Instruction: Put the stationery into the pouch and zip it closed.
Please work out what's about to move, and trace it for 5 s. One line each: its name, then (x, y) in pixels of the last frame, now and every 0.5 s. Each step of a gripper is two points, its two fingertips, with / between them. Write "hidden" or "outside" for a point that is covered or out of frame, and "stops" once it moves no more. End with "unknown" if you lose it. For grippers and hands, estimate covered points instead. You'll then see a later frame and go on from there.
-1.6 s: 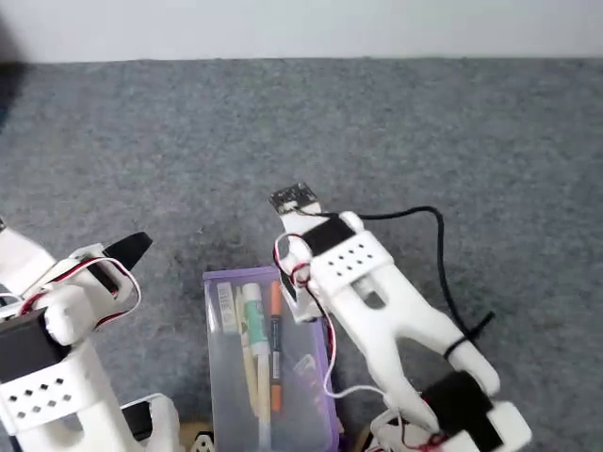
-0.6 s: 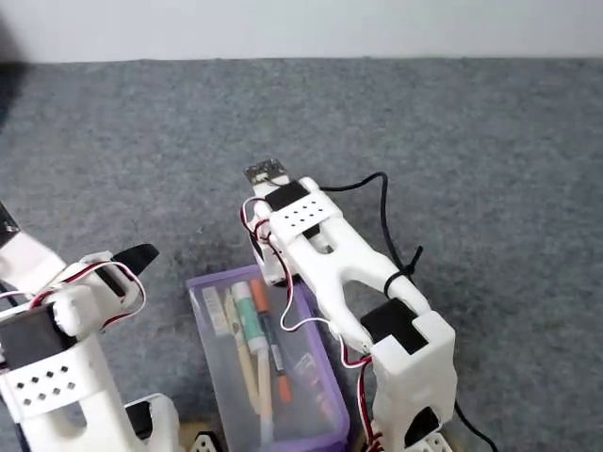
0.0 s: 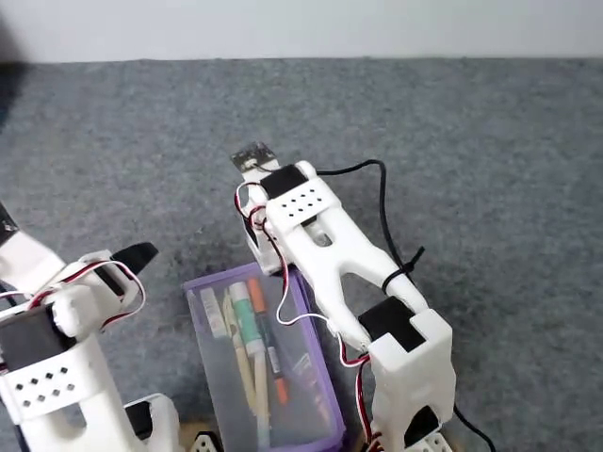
translucent purple zipper pouch: (265, 363) (264, 362) (263, 362) (234, 342) (232, 339) (232, 339) (232, 339) (229, 336) (214, 313) (195, 267) (195, 267)
white pen with peach cap: (263, 412) (261, 410) (259, 409) (235, 390) (234, 388) (234, 388) (234, 388) (231, 386) (221, 361) (223, 303) (223, 303)
orange and black marker: (269, 341) (267, 340) (266, 339) (236, 317) (233, 314) (233, 314) (233, 314) (230, 311) (215, 290) (187, 246) (187, 246)
green and white glue stick: (247, 318) (245, 317) (242, 316) (213, 296) (211, 293) (211, 293) (211, 293) (209, 290) (191, 273) (160, 240) (160, 240)
pale yellow pen: (241, 352) (239, 352) (236, 351) (209, 329) (206, 326) (206, 326) (206, 326) (204, 323) (190, 304) (171, 268) (171, 268)
small white eraser: (213, 313) (211, 312) (209, 311) (180, 291) (177, 289) (177, 289) (177, 289) (175, 287) (158, 272) (128, 250) (128, 250)
left gripper: (156, 248)/(120, 270) (156, 247)/(120, 270) (156, 247)/(120, 270) (156, 246)/(119, 269) (152, 240)/(116, 266) (152, 240)/(116, 266) (152, 240)/(116, 266) (152, 240)/(116, 266) (152, 240)/(116, 266) (151, 238)/(115, 266) (147, 232)/(113, 263)
right gripper: (275, 274)/(300, 262) (283, 307)/(306, 294) (290, 340)/(312, 326) (258, 278)/(282, 264) (253, 251)/(277, 239) (274, 307)/(298, 295) (289, 380)/(312, 362) (283, 419)/(303, 397) (275, 388)/(297, 365) (280, 322)/(305, 301) (270, 348)/(294, 325)

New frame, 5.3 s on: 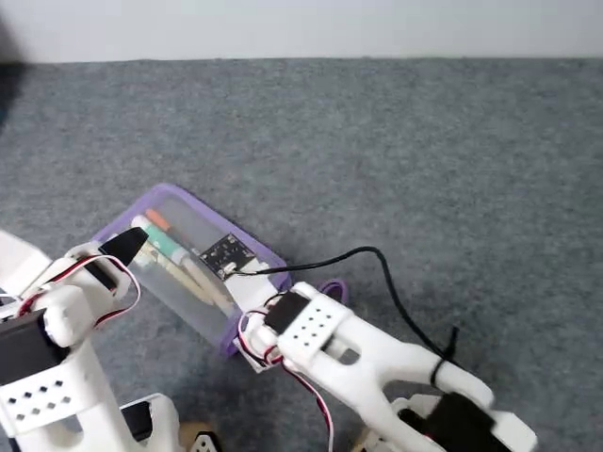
translucent purple zipper pouch: (195, 267) (195, 267) (195, 267) (191, 265) (187, 261) (184, 258) stops
white pen with peach cap: (223, 303) (223, 303) (222, 301) (213, 282) (210, 284) (208, 286) (209, 283) (205, 274) (204, 270) stops
orange and black marker: (187, 246) (187, 246) (189, 244) (190, 237) (190, 233) (190, 229) stops
green and white glue stick: (160, 240) (160, 240) (160, 240) (155, 236) (153, 233) stops
pale yellow pen: (171, 268) (171, 268) (171, 268) (167, 264) (164, 261) stops
small white eraser: (128, 250) (128, 250) (128, 250) (124, 246) (122, 243) stops
right gripper: (261, 354)/(284, 331) (250, 355)/(270, 332) (254, 354)/(274, 331) (243, 338)/(265, 315) (252, 339)/(274, 316) (257, 342)/(279, 319) (244, 349)/(266, 326) (256, 331)/(280, 308) (282, 318)/(312, 297) (293, 324)/(326, 300) (298, 320)/(324, 300)

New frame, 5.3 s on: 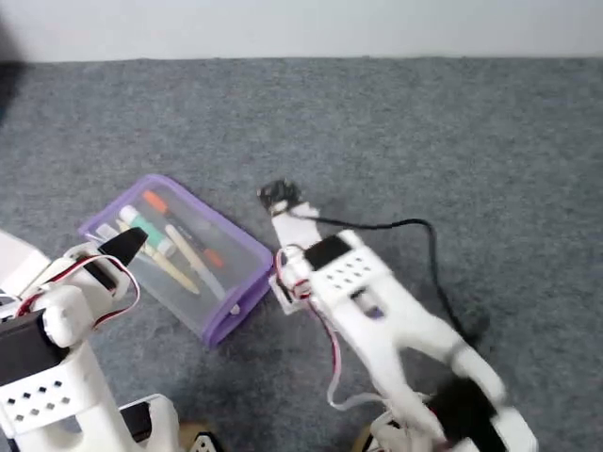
translucent purple zipper pouch: (180, 258) (175, 233) (216, 217) (216, 209) (223, 221) (253, 240) (267, 258) (247, 269) (254, 259) (250, 254) (237, 245)
white pen with peach cap: (202, 268) (185, 241) (230, 236) (236, 229) (236, 234) hidden hidden hidden (250, 251) (244, 244) (222, 227)
orange and black marker: (183, 228) (179, 204) (229, 241) (236, 237) (236, 243) hidden hidden (238, 273) (236, 257) (233, 250) (223, 238)
pale yellow pen: (158, 257) (155, 241) hidden (240, 250) (240, 254) hidden hidden hidden (223, 240) (221, 231) (212, 217)
left gripper: (146, 231)/(113, 262) (142, 224)/(108, 258) (113, 185)/(76, 238) (152, 217)/(87, 253) (177, 225)/(117, 249) (191, 201)/(132, 219) (219, 195)/(157, 205) (249, 234)/(185, 233) (273, 262)/(208, 252) (280, 286)/(224, 271) (261, 277)/(221, 268)
right gripper: (301, 307)/(316, 296) (262, 205)/(274, 199) (219, 111)/(250, 103) (206, 86)/(241, 75) (221, 104)/(254, 91) (260, 157)/(290, 144) (304, 198)/(326, 184) (307, 191)/(333, 173) (334, 181)/(361, 167) (332, 176)/(359, 161) (329, 180)/(356, 164)

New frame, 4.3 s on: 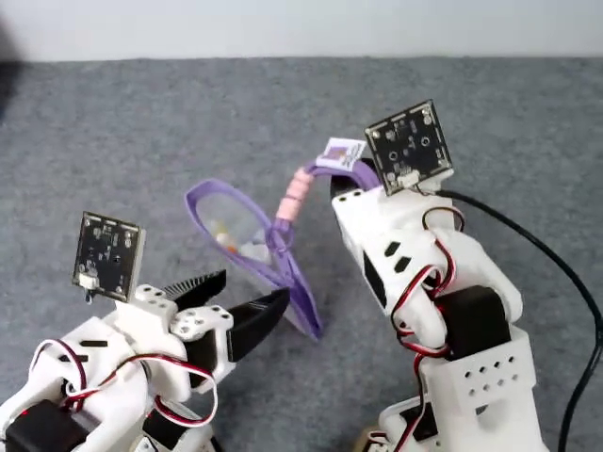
translucent purple zipper pouch: (255, 257) (242, 249) (229, 240) (238, 230) (241, 225) (241, 224) (239, 226) (235, 230) (231, 234) stops
white pen with peach cap: (253, 251) (231, 234) (209, 217) (229, 200) (236, 192) (236, 191) (232, 195) (225, 202) (219, 208) (216, 212) (213, 212)
orange and black marker: (237, 254) (227, 242) (217, 231) (230, 213) (234, 206) (234, 205) hidden hidden hidden hidden (219, 228)
pale yellow pen: (224, 237) (215, 223) (206, 208) (231, 189) (239, 181) (239, 181) (233, 185) (223, 191) (212, 198) stops
left gripper: (288, 290)/(225, 272) (269, 281)/(222, 269) (249, 271)/(220, 266) (239, 267)/(222, 256) (234, 264)/(223, 251) (234, 258)/(222, 250) (244, 259)/(220, 252) (260, 268)/(216, 256) (276, 276)/(212, 260) (278, 271)/(207, 253) (250, 249)/(197, 243)
right gripper: (333, 175)/(360, 160) (330, 178)/(357, 163) (328, 182)/(354, 166) (349, 236)/(372, 221) (335, 262)/(359, 248) (290, 241)/(314, 228) (265, 224)/(286, 211) (256, 220)/(276, 208) (247, 217)/(266, 205) (245, 219)/(263, 207) (251, 236)/(269, 223)

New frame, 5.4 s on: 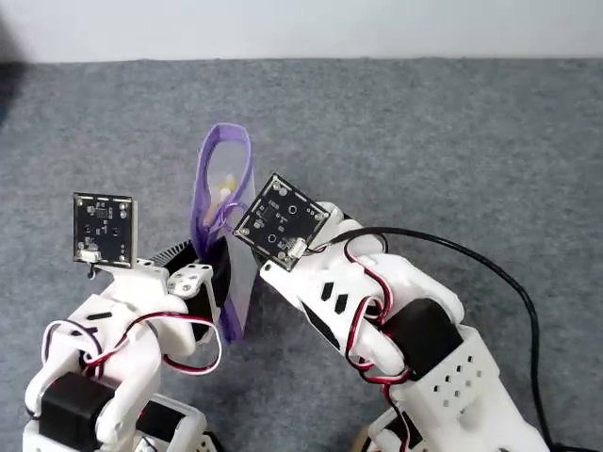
translucent purple zipper pouch: (224, 232) (231, 237) (234, 242) (233, 246) (234, 247) (286, 185) (302, 198) (304, 230) (305, 241) stops
white pen with peach cap: (221, 201) hidden hidden hidden hidden (270, 183) (277, 204) (284, 224) (286, 231) stops
orange and black marker: (211, 219) hidden hidden hidden hidden (267, 169) (278, 192) (288, 215) (291, 223) stops
green and white glue stick: hidden hidden hidden hidden hidden (255, 207) (255, 220) (258, 233) (261, 237) stops
pale yellow pen: (228, 187) (236, 194) (241, 199) hidden hidden (287, 204) (283, 229) (284, 253) (285, 260) stops
small white eraser: hidden hidden hidden hidden hidden (255, 235) (245, 246) (243, 255) stops
left gripper: (224, 237)/(196, 239) (225, 246)/(201, 246) (223, 255)/(203, 255) (217, 265)/(198, 265) (212, 275)/(196, 274) (224, 281)/(166, 276) (202, 271)/(133, 276) (189, 266)/(123, 279) (191, 268)/(129, 284) (198, 265)/(139, 279) (206, 265)/(153, 275)
right gripper: (252, 244)/(269, 231) (263, 207)/(280, 195) (277, 173)/(293, 161) (295, 141)/(310, 129) (312, 114)/(326, 103) (392, 121)/(407, 111) (414, 183)/(432, 172) (417, 239)/(457, 227) (394, 276)/(443, 266) (378, 290)/(426, 281) (385, 295)/(430, 288)

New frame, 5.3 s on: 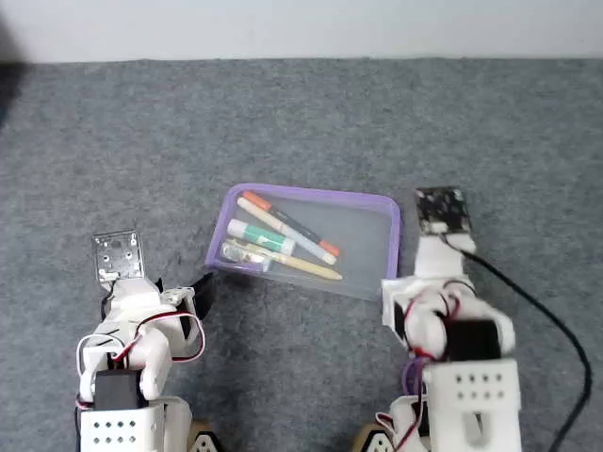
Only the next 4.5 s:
left gripper: (212, 273)/(161, 279) (206, 285)/(165, 288) (198, 295)/(170, 294) (191, 303)/(173, 299) stops
right gripper: (394, 301)/(435, 299) (397, 311)/(430, 311) (394, 316)/(419, 316) (392, 320)/(411, 319) stops

